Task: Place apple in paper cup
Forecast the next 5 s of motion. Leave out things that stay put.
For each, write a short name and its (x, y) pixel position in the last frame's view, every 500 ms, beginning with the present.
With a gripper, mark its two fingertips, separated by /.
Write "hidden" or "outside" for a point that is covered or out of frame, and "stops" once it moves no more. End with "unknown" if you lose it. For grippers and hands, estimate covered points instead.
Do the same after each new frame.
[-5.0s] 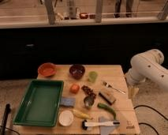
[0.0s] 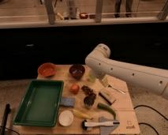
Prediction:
robot's right gripper: (105, 87)/(91, 75) (100, 86)/(86, 75) (97, 86)/(82, 76) (93, 86)/(78, 77) (89, 87)/(74, 78) (86, 87)/(71, 80) (85, 88)/(69, 81) (83, 88)/(68, 82) (83, 89)/(67, 82) (82, 88)/(66, 83) (83, 90)/(67, 84)

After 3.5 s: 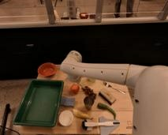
red apple: (75, 89) (75, 89) (75, 89) (75, 89) (75, 89) (74, 89) (74, 90) (73, 90) (72, 91) (72, 91) (71, 92)
robot's right gripper: (83, 88)/(68, 82) (83, 89)/(67, 82) (82, 88)/(66, 83) (83, 90)/(67, 84) (83, 91)/(68, 85) (81, 92)/(71, 88) (76, 91)/(74, 90) (75, 88)/(74, 87) (74, 85)/(73, 85) (73, 86)/(72, 86) (72, 87)/(71, 87)

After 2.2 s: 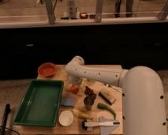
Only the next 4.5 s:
red apple: (75, 89) (74, 89) (73, 90) (73, 90) (72, 91) (71, 92) (71, 92) (70, 93) stops
robot's right gripper: (83, 92)/(68, 86) (79, 92)/(72, 90) (75, 90)/(74, 89) (74, 86)/(73, 86) (74, 85)/(73, 84) (73, 86)/(72, 86) (71, 89)/(70, 88) (70, 91)/(68, 91) (68, 93)/(67, 93) (67, 96)/(66, 96)

